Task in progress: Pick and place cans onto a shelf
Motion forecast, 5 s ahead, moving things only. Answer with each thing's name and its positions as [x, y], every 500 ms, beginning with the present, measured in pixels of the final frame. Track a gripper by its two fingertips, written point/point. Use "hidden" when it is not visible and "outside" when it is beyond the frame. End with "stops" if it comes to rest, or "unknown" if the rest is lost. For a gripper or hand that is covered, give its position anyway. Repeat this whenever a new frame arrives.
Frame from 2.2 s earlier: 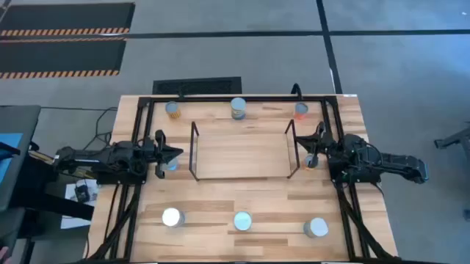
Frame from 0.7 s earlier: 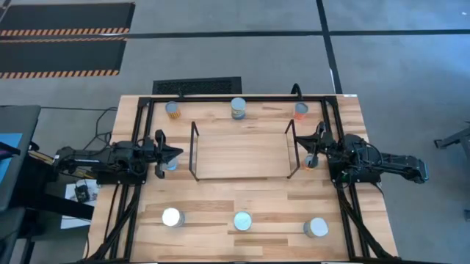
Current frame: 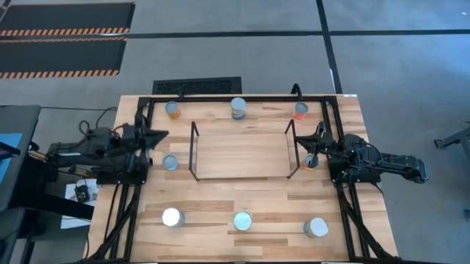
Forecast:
yellow striped can: [173, 110] [173, 110] hidden [173, 110] [173, 110] [173, 110] [173, 104] [186, 80] hidden hidden hidden
robot's left gripper: [170, 132]/[170, 132] [178, 110]/[178, 110] [171, 97]/[171, 97] [174, 108]/[174, 108] [174, 108]/[176, 112] [173, 111]/[175, 115] [173, 104]/[173, 104] [184, 77]/[184, 77] [217, 107]/[217, 107] [228, 137]/[228, 137] [224, 141]/[224, 141]

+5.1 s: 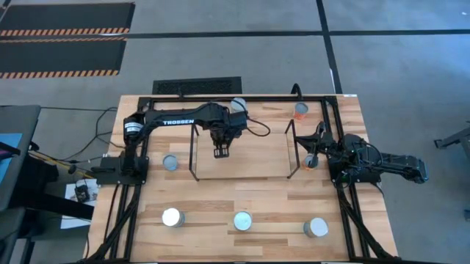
robot's left gripper: [222, 141]/[222, 141] [218, 143]/[218, 143] [217, 143]/[217, 144] [215, 142]/[215, 145] [221, 136]/[222, 140] [218, 133]/[218, 134] [201, 141]/[201, 141] [195, 139]/[195, 139] stops
robot's right gripper: [294, 139]/[295, 137] [294, 139]/[295, 137] [294, 139]/[295, 137] [294, 139]/[295, 137] [294, 139]/[295, 137] [294, 139]/[295, 137] [294, 139]/[295, 137] [294, 138]/[295, 136] [299, 136]/[299, 135] [301, 142]/[301, 142] [291, 170]/[291, 170]

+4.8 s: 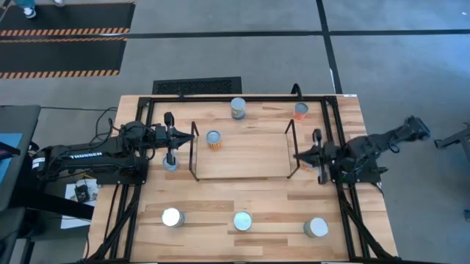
large blue can: [316, 228] [316, 228] [316, 228] hidden hidden hidden hidden [250, 181] [236, 137] stops
robot's right gripper: [293, 158]/[293, 157] [290, 189]/[291, 189] [305, 222]/[305, 222] [310, 239]/[316, 234] [315, 237]/[319, 232] [311, 230]/[312, 230] [286, 221]/[286, 221] [258, 170]/[259, 170] [245, 139]/[245, 139] [241, 138]/[241, 138] [241, 140]/[241, 140]

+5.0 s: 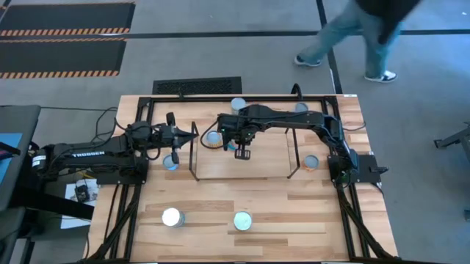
robot's right gripper: [241, 140]/[241, 140] [240, 142]/[240, 139] [240, 141]/[241, 138] [251, 133]/[251, 133] [249, 136]/[249, 135] [251, 138]/[251, 138] [249, 149]/[249, 149] [281, 181]/[281, 181] [309, 183]/[309, 183] [309, 172]/[310, 170] [306, 165]/[310, 159]

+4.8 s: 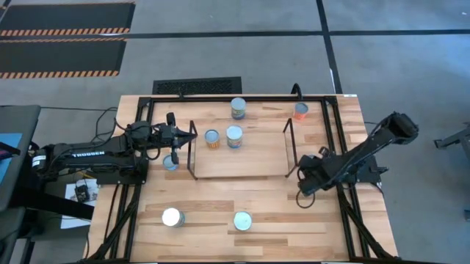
small orange can: [311, 163] hidden [311, 163] [311, 163] [311, 163] [310, 163] [308, 162] [308, 161] [312, 153] [307, 132] [289, 109]
robot's right gripper: [307, 166]/[310, 161] [310, 166]/[313, 163] [314, 153]/[315, 152] [315, 151]/[317, 149] [313, 156]/[317, 152] [313, 157]/[316, 154] [313, 158]/[314, 156] [313, 159]/[314, 157] [318, 153]/[318, 153] [324, 126]/[325, 126] [302, 98]/[302, 98]

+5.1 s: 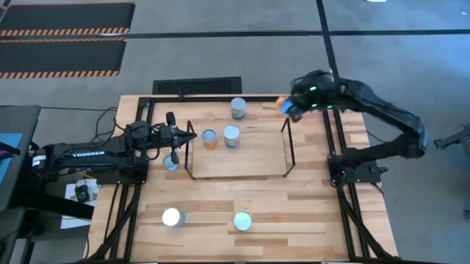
small orange can: [285, 105] [274, 117] [262, 129] [253, 139] stops
robot's left gripper: [197, 135]/[197, 135] [197, 135]/[197, 135] [197, 135]/[197, 135] [197, 135]/[197, 135] [197, 135]/[197, 135] [197, 135]/[197, 135] [197, 137]/[197, 137] [198, 137]/[198, 137] [198, 138]/[198, 138] [199, 143]/[199, 143] [199, 147]/[199, 147]
robot's right gripper: [291, 103]/[291, 102] [258, 128]/[258, 127] [256, 135]/[256, 135] [257, 135]/[258, 134] [254, 135]/[256, 133] [254, 134]/[255, 133] [247, 137]/[247, 137] [248, 162]/[248, 161] [245, 190]/[245, 190] [250, 226]/[249, 224] [249, 232]/[248, 225]

